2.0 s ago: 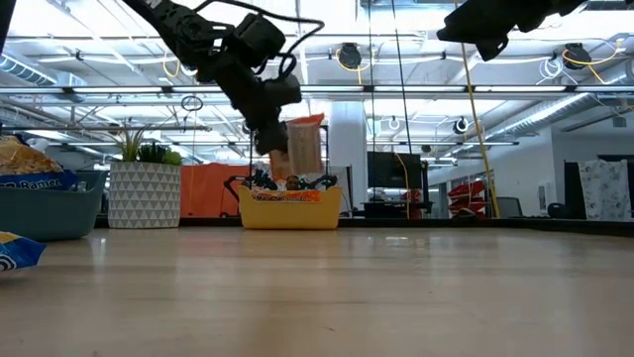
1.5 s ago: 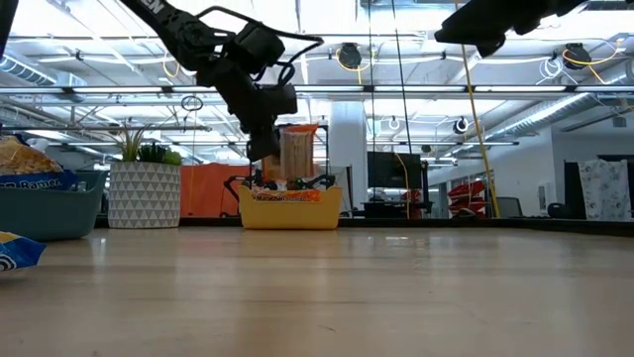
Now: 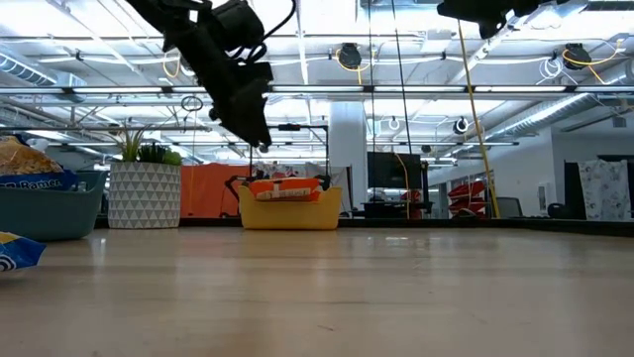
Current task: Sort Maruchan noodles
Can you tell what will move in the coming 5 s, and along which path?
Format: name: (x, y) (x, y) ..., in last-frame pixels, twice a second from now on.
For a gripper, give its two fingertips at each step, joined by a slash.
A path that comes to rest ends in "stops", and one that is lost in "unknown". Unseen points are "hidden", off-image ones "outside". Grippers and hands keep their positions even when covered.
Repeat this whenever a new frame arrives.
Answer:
robot's left gripper: (258, 146)/(270, 145) (273, 156)/(276, 154) (266, 176)/(268, 176) (273, 202)/(275, 204) (270, 193)/(274, 194) (279, 204)/(281, 203) (265, 196)/(265, 192) (174, 115)/(169, 105) (126, 50)/(116, 35) (105, 27)/(93, 7) (120, 34)/(109, 19)
robot's right gripper: outside/(442, 7) outside outside outside outside outside (432, 6)/(430, 21) outside/(333, 19) (156, 21)/(173, 55) (81, 122)/(123, 151) (79, 191)/(106, 196)

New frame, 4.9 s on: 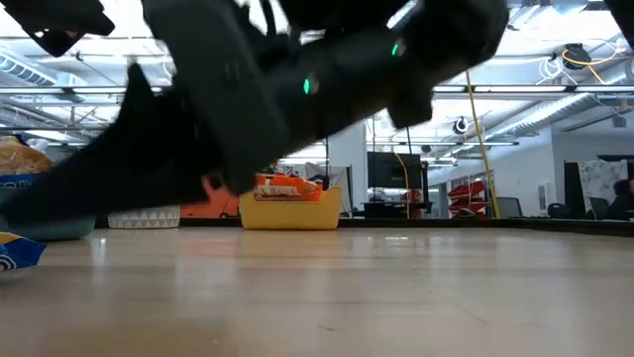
blue soy sauce ramen packet: (12, 252) (11, 252) (12, 244) (34, 209) (66, 187) (87, 172) (96, 175) (156, 148) (246, 135) (266, 213) (210, 251)
robot's left gripper: (111, 30)/(99, 13) (153, 62)/(146, 54) (175, 83)/(171, 78) (161, 90)/(156, 83) (167, 72)/(163, 60) (169, 21)/outside (157, 87)/(122, 37) (161, 78)/(127, 19) (191, 43)/outside (202, 115)/(140, 64) (208, 160)/(176, 125)
robot's right gripper: (76, 158)/(106, 170) (89, 253)/(106, 246) (92, 242)/(93, 242) (134, 182)/(134, 182) (194, 123)/(194, 123) (228, 89)/(228, 89) (234, 88)/(234, 88) (239, 48)/(239, 48) outside outside (284, 30)/(284, 30)

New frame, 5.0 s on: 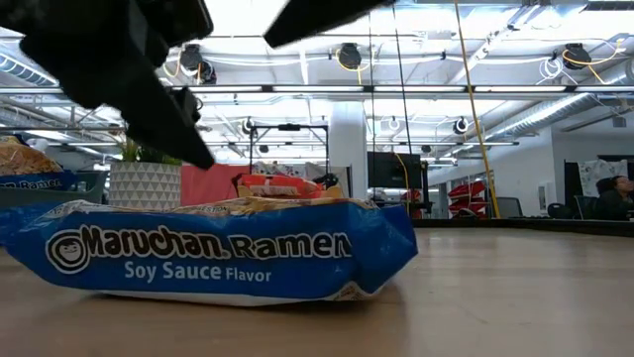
blue soy sauce ramen packet: (210, 251) (210, 251) (208, 251) (194, 252) (179, 254) (174, 251) (282, 175) (312, 158) (316, 160) (319, 159) (318, 144)
robot's left gripper: (208, 160)/(176, 125) (204, 176)/(174, 150) (223, 182)/(205, 159) (224, 182)/(204, 159) (219, 185)/(199, 163) (215, 187)/(195, 161) (272, 121)/(257, 83) (306, 86)/(308, 52) (285, 131)/(290, 96) (289, 141)/(290, 107) (308, 137)/(315, 110)
robot's right gripper: (284, 30)/(284, 30) (373, 111)/(349, 128) (426, 197)/(384, 219) (406, 220)/(376, 232) (401, 237)/(366, 239) (370, 222)/(369, 222) (359, 96)/(359, 96) (356, 73)/(356, 73) (356, 77)/(356, 77) (353, 73)/(353, 73) (349, 59)/(349, 59)

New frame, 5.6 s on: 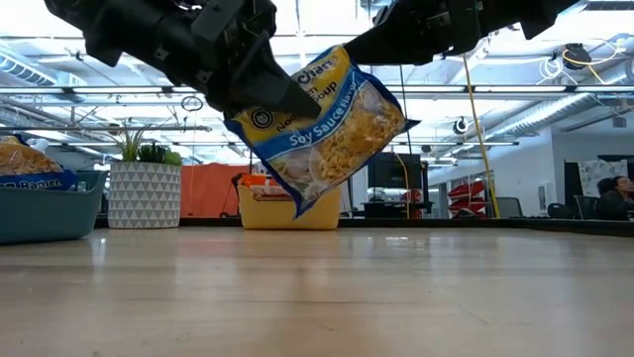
blue soy sauce ramen packet: (317, 127) (256, 106) (195, 85) (111, 93) (34, 127) (24, 134) (23, 137) (26, 134) (44, 120) (67, 95) (67, 106)
robot's left gripper: (314, 125)/(317, 111) (314, 122)/(316, 115) (239, 91)/(241, 81) (120, 72)/(123, 60) (7, 119)/(15, 113) outside/(1, 116) outside outside (35, 114)/(37, 108) (82, 92)/(73, 90) (81, 98)/(68, 99)
robot's right gripper: (342, 54)/(342, 54) (347, 48)/(346, 49) outside/(410, 6) (450, 6)/(443, 17) (453, 16)/(446, 27) stops

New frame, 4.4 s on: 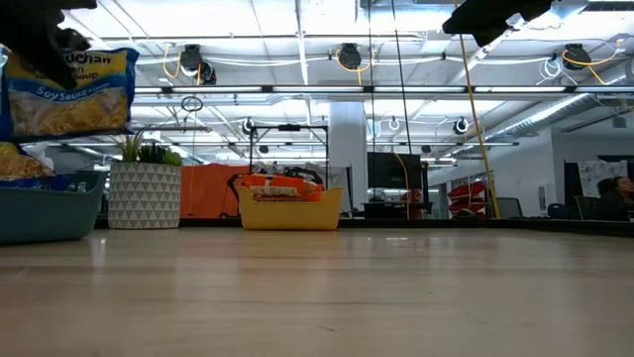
blue soy sauce ramen packet: (67, 93) (67, 103) (65, 118) (67, 136) (103, 143) (139, 145) (135, 150) (136, 151) stops
teal plastic basket: (40, 207) (40, 207) (40, 207) (40, 207) (57, 207) (81, 205) stops
blue soy sauce ramen packet: (19, 171) (19, 171) (19, 171) (19, 171) (35, 171) (77, 172) stops
robot's left gripper: (82, 91)/(75, 88) (81, 98)/(68, 99) (80, 107)/(66, 108) (78, 125)/(64, 126) (106, 135)/(93, 137) (145, 135)/(137, 138) (143, 137)/(133, 140) (153, 130)/(130, 140) (139, 85)/(137, 88) (190, 39)/(191, 29) (200, 46)/(198, 34)
robot's right gripper: (452, 15)/(445, 25) (452, 15)/(445, 26) (453, 15)/(445, 26) (453, 16)/(445, 26) (453, 15)/(445, 26) (453, 15)/(445, 25) (453, 15)/(445, 26) (453, 17)/(445, 27) (450, 21)/(443, 29) outside/(449, 5) outside

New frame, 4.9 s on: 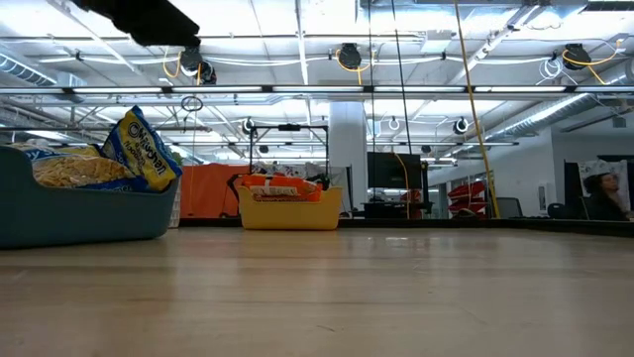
robot's left gripper: (204, 42)/(201, 30) (185, 55)/(184, 50) (175, 69)/(174, 67) (165, 80)/(163, 79) (157, 104)/(154, 103) (153, 96)/(150, 94) (156, 96)/(153, 94) stops
robot's right gripper: outside (458, 13)/(458, 13) (473, 35)/(473, 35) (468, 44)/(468, 44) (468, 80)/(468, 80) (471, 86)/(471, 86) (480, 77)/(480, 77) (488, 88)/(488, 88) (501, 80)/(501, 80) (519, 61)/(519, 61) (509, 82)/(509, 82)

